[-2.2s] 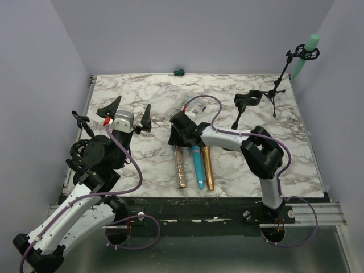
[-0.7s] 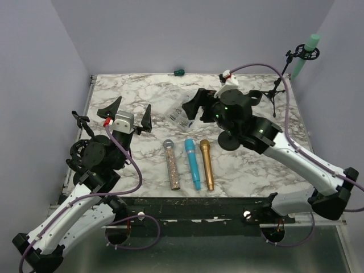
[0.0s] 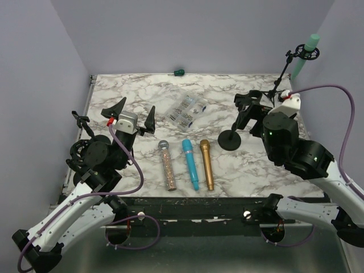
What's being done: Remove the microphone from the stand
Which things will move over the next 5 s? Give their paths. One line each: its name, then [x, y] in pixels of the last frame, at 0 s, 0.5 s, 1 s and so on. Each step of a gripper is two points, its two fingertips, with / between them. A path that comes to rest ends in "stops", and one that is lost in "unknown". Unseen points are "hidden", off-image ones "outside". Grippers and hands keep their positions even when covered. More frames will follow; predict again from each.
black round-base microphone stand: [237, 121] [236, 121] [236, 121] [236, 121] [236, 121] [235, 126] [234, 129] [231, 129] [230, 129] [231, 129] [241, 129]
robot's right gripper: [241, 111]/[265, 117] [246, 102]/[266, 112] [246, 91]/[263, 100] [242, 96]/[254, 103] [242, 99]/[252, 106] [238, 108]/[246, 114] [235, 114]/[249, 124] [232, 120]/[249, 128] [231, 111]/[243, 124] [236, 111]/[244, 124] [240, 106]/[244, 118]

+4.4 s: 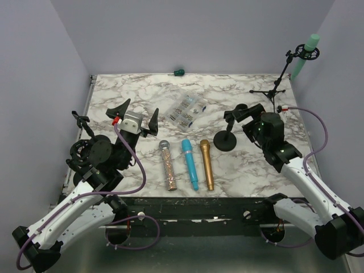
black round-base microphone stand: [229, 129] [239, 129] [250, 129] [260, 129] [274, 132] [288, 134] [303, 137] [306, 136] stops
robot's left gripper: [131, 99]/[157, 108] [132, 99]/[157, 108] [132, 99]/[158, 108] [135, 100]/[160, 109] [139, 100]/[163, 110] stops
robot's right gripper: [235, 112]/[244, 125] [241, 107]/[246, 120] [241, 108]/[243, 115] [269, 109]/[271, 117] [312, 116]/[312, 125] [318, 119]/[318, 128] [319, 117]/[321, 139] [332, 108]/[336, 131] [329, 71]/[339, 92] [281, 63]/[297, 75] [287, 58]/[302, 72]

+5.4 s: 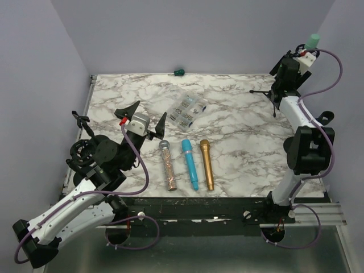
black tripod stand with ring mount: [283, 77] [283, 77] [283, 77] [280, 77] [253, 79] [235, 79] [238, 81] stops
mint green microphone: [305, 56] [305, 56] [305, 56] [302, 58] [273, 61] [250, 61] [257, 64] stops
robot's right gripper: [281, 68]/[295, 78] [275, 75]/[288, 82] [278, 71]/[288, 75] [278, 74]/[281, 75] [250, 73]/[253, 74] [226, 75]/[232, 75] [226, 79]/[238, 80] [231, 71]/[249, 75] [258, 40]/[278, 48] [249, 46]/[267, 51] [255, 48]/[265, 51]

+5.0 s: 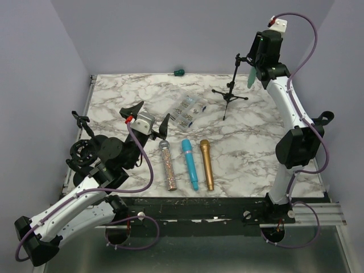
mint green microphone: [257, 65] [261, 52] [277, 32] [243, 46] [215, 102] [220, 135] [225, 157] [222, 168] stops
robot's right gripper: [255, 48]/[266, 51] [262, 36]/[273, 40] [286, 10]/[298, 17] [252, 28]/[261, 31] [207, 89]/[215, 89] [228, 119]/[238, 120] [222, 141]/[232, 141] [216, 148]/[225, 149] stops

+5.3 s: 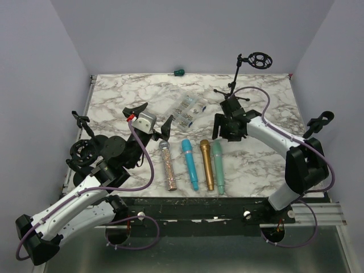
black tripod stand with ring mount: [239, 81] [239, 81] [239, 81] [239, 81] [247, 80] [253, 80] stops
robot's right gripper: [214, 137]/[229, 140] [225, 96]/[240, 103] [221, 85]/[230, 94] [209, 103]/[219, 109] [223, 108]/[232, 115] [246, 106]/[255, 115] [244, 89]/[249, 100] [247, 87]/[249, 93] [247, 90]/[248, 91] [245, 90]/[245, 90] [250, 90]/[251, 91]

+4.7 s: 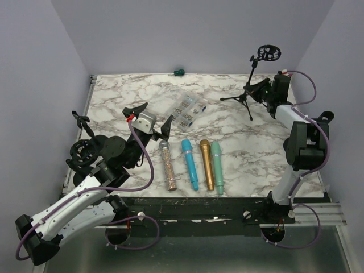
black tripod stand with ring mount: [252, 78] [255, 79] [251, 77] [251, 77] [251, 77] [251, 77] [251, 77] [252, 78] [254, 82] [252, 82] [244, 79]
robot's right gripper: [246, 90]/[246, 90] [250, 90]/[251, 91] [248, 88]/[248, 88] [240, 88]/[248, 93] [238, 77]/[242, 84] [239, 79]/[243, 88] [241, 81]/[244, 87] [241, 83]/[242, 85] [244, 91]/[245, 93] [246, 93]/[248, 95] [240, 92]/[244, 93]

